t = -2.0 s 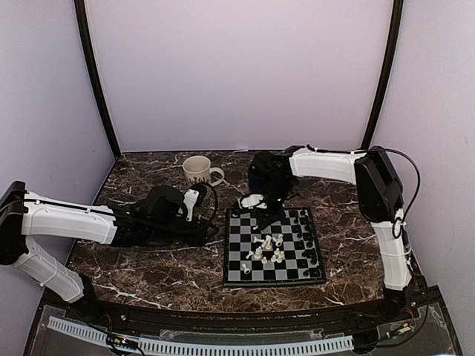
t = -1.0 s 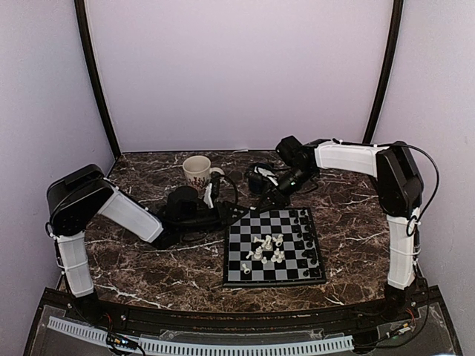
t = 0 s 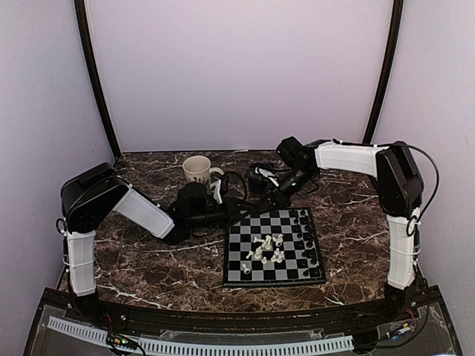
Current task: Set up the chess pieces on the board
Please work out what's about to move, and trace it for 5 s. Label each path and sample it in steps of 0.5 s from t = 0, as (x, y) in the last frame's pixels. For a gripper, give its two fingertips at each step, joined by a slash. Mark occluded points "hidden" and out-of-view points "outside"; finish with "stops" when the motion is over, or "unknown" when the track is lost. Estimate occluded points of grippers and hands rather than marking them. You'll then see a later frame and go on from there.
small white pawn: hidden hidden hidden (248, 204) (246, 208) (245, 213) stops
left gripper: (256, 209)/(255, 205) (257, 208)/(256, 205) (253, 208)/(254, 205) (248, 204)/(252, 201) (245, 209)/(249, 206) (244, 214)/(248, 211) (244, 215)/(249, 212) (244, 215)/(250, 212) (242, 214)/(251, 211) (238, 207)/(249, 202) (235, 206)/(245, 199)
right gripper: (256, 206)/(259, 211) (256, 204)/(260, 213) (275, 196)/(279, 203) (289, 197)/(292, 202) (290, 200)/(292, 205) (289, 200)/(292, 206) (288, 202)/(292, 207) (288, 203)/(292, 208) (288, 204)/(292, 209) (288, 205)/(292, 209) (285, 211)/(290, 215)

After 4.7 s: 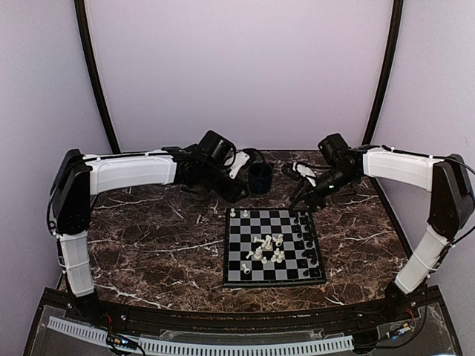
stout white chess piece: (279, 239) (279, 239) (279, 239) (279, 237) (277, 227) (260, 236) (235, 266) (234, 270) (235, 272) stops
left gripper: (237, 201)/(247, 194) (234, 210)/(242, 203) (231, 218)/(237, 211) (229, 222)/(235, 215) (223, 219)/(229, 212) (203, 199)/(209, 192) (181, 167)/(186, 161) (176, 167)/(180, 160) (171, 168)/(175, 161) stops
right gripper: (288, 205)/(292, 209) (283, 217)/(288, 221) (279, 229)/(284, 232) (277, 233)/(282, 236) (275, 224)/(280, 226) (258, 233)/(263, 235) (233, 263)/(238, 266) (232, 267)/(237, 269) (232, 270)/(237, 271) stops

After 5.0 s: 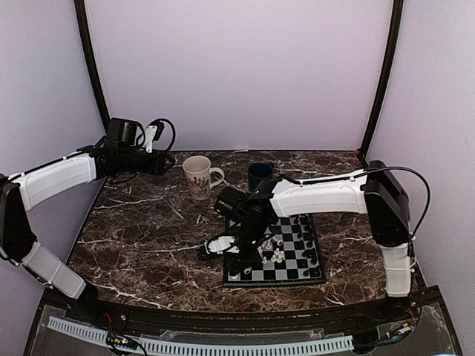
tall white chess piece: hidden hidden (258, 254) (258, 254) (258, 254) (258, 254) (258, 254) (259, 254) (257, 252) (239, 248) (234, 247)
left gripper: (171, 168)/(176, 161) (171, 168)/(176, 161) (176, 171)/(180, 165) (216, 202)/(225, 196) (244, 240)/(254, 234) (250, 248)/(261, 243) (253, 251)/(261, 247) (256, 254)/(262, 251) (254, 252)/(259, 250) (236, 249)/(241, 247) (230, 248)/(235, 246)
right gripper: (232, 274)/(237, 275) (230, 274)/(239, 277) (246, 244)/(254, 250) (294, 208)/(298, 213) (304, 202)/(309, 208) stops

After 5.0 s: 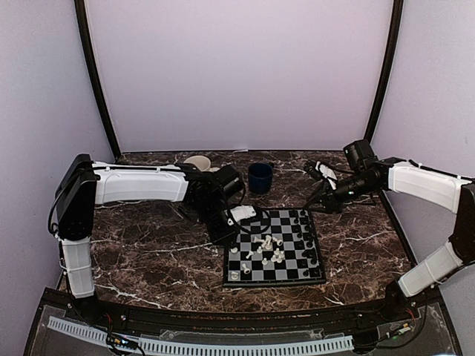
left gripper: (230, 248)/(235, 245) (229, 248)/(235, 246) (230, 245)/(235, 243) (229, 246)/(236, 243) (225, 242)/(236, 237) (232, 191)/(243, 181) (220, 186)/(232, 173) (209, 182)/(220, 166) stops
right gripper: (303, 205)/(307, 210) (301, 207)/(307, 211) (301, 208)/(307, 212) (301, 208)/(307, 212) (301, 207)/(306, 211) (298, 184)/(302, 191) (281, 208)/(288, 213) (265, 234)/(274, 237) (265, 240)/(272, 243) (265, 243)/(271, 244) (263, 238)/(268, 239)

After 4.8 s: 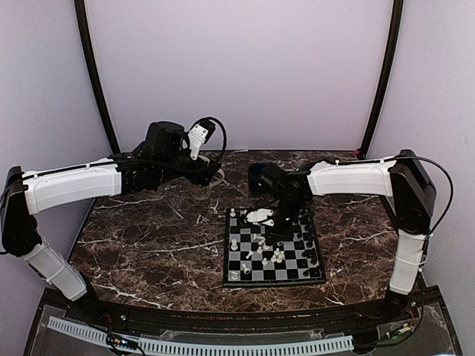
tall white chess piece: (266, 243) (260, 232) (254, 221) (243, 217) (238, 218) (236, 219) (235, 220) (235, 220) hidden hidden hidden
slender white chess piece: (260, 238) (264, 234) (268, 229) (272, 229) (277, 230) (280, 233) (282, 236) (282, 235) stops
left gripper: (210, 182)/(221, 166) (209, 182)/(220, 165) (208, 182)/(219, 165) (204, 179)/(214, 161) (202, 176)/(212, 157) (201, 176)/(212, 156) (201, 176)/(212, 157) (205, 189)/(215, 173) (222, 256)/(231, 247) (230, 278)/(237, 273) (231, 278)/(237, 275)
right gripper: (265, 243)/(270, 244) (259, 231)/(264, 233) (253, 219)/(258, 221) (241, 215)/(246, 217) (236, 216)/(241, 218) (234, 217)/(239, 220) (240, 214)/(247, 217) (281, 195)/(288, 199) (283, 200)/(290, 204) stops

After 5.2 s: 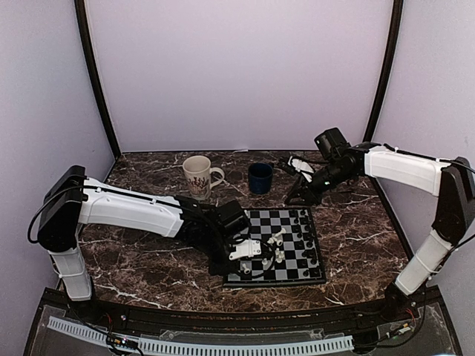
left gripper: (232, 278)/(237, 275) (230, 273)/(237, 270) (229, 269)/(237, 265) (220, 255)/(232, 249) (189, 219)/(201, 205) (171, 199)/(184, 180) stops
right gripper: (284, 201)/(290, 205) (284, 201)/(290, 205) (284, 202)/(290, 205) (280, 208)/(286, 212) (255, 242)/(263, 246) (241, 262)/(249, 266) (241, 265)/(249, 268) (242, 267)/(248, 270) (244, 268)/(249, 271) (246, 268)/(251, 271) (248, 268)/(253, 271)

